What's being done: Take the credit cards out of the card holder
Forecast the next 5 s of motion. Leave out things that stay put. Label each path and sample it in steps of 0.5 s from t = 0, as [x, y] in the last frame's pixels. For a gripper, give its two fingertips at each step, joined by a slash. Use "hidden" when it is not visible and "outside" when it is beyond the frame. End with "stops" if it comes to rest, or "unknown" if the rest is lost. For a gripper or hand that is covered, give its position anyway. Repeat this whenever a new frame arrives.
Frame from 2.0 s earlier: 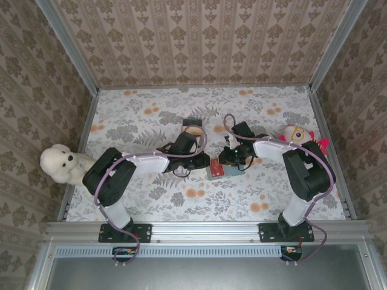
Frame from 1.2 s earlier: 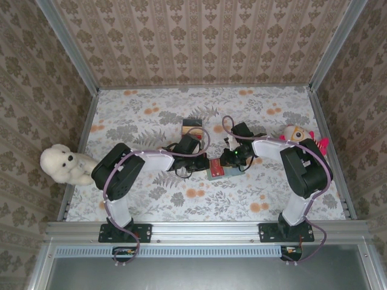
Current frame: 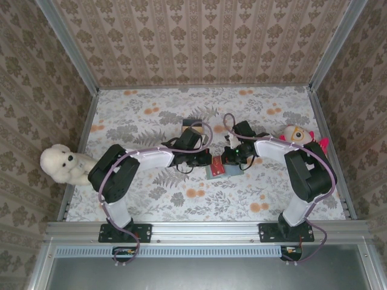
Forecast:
red credit card: [217, 166] [220, 167] [219, 167] [219, 167] [221, 166] [219, 167] [226, 163] [229, 155] [222, 138] [219, 132] [216, 131]
robot's left gripper: [211, 161]/[211, 161] [211, 166]/[211, 166] [211, 166]/[211, 166] [211, 166]/[211, 166] [210, 166]/[211, 166] [210, 166]/[210, 166] [210, 166]/[210, 166] [206, 157]/[214, 156] [202, 139]/[213, 135] [212, 135]/[217, 132] [214, 133]/[216, 132]
robot's right gripper: [222, 163]/[222, 163] [226, 165]/[226, 165] [222, 165]/[226, 165] [223, 165]/[224, 165] [225, 164]/[227, 165] [223, 165]/[224, 166] [229, 161]/[230, 161] [233, 153]/[233, 153] [227, 137]/[227, 137] [225, 131]/[225, 131] [223, 130]/[223, 130]

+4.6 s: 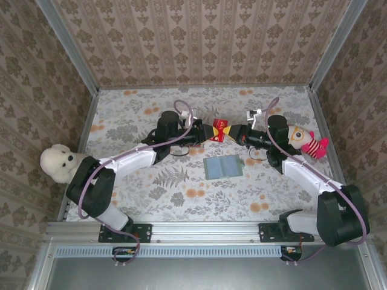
red credit card: [219, 130] [215, 132] [211, 133] [197, 128] [193, 126] [189, 126] [190, 133] [192, 137] stops
robot's left gripper: [213, 135]/[217, 133] [214, 132]/[215, 131] [210, 134]/[210, 134] [193, 129]/[193, 129] [189, 125]/[189, 125] [183, 127]/[183, 127] [188, 137]/[188, 137] stops
robot's right gripper: [224, 130]/[224, 130] [223, 130]/[223, 130] [223, 134]/[228, 139] [227, 136]/[239, 145] [227, 140]/[239, 149] [228, 139]/[240, 148] [229, 140]/[241, 148] [228, 140]/[240, 149] stops

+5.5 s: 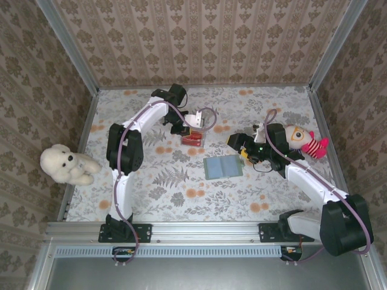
robot's left gripper: [189, 134]/[189, 135] [189, 138]/[189, 138] [192, 133]/[191, 139] [191, 114]/[194, 132] [175, 123]/[189, 137] [153, 127]/[174, 130] [126, 132]/[148, 125] [135, 139]/[153, 133] [181, 155]/[188, 154] [203, 163]/[205, 163] [206, 165]/[208, 164]
robot's right gripper: [227, 142]/[238, 151] [227, 142]/[238, 152] [227, 142]/[238, 152] [218, 155]/[235, 161] [210, 167]/[229, 165] [210, 170]/[228, 166] [211, 169]/[227, 166] [217, 166]/[225, 165] stops

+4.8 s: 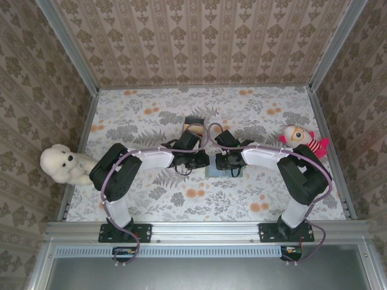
robot's left gripper: [206, 163]/[208, 163] [207, 165]/[208, 165] [211, 164]/[211, 164] [213, 165]/[215, 164] [180, 143]/[190, 140] [119, 140]/[141, 134] [106, 147]/[128, 143] [109, 140]/[131, 140] [117, 138]/[137, 139] stops
robot's right gripper: [220, 165]/[225, 165] [220, 165]/[225, 165] [220, 165]/[224, 165] [220, 165]/[227, 165] [230, 138]/[251, 140] [256, 130]/[279, 132] [266, 132]/[289, 135] [266, 134]/[288, 137] [261, 133]/[282, 134] stops

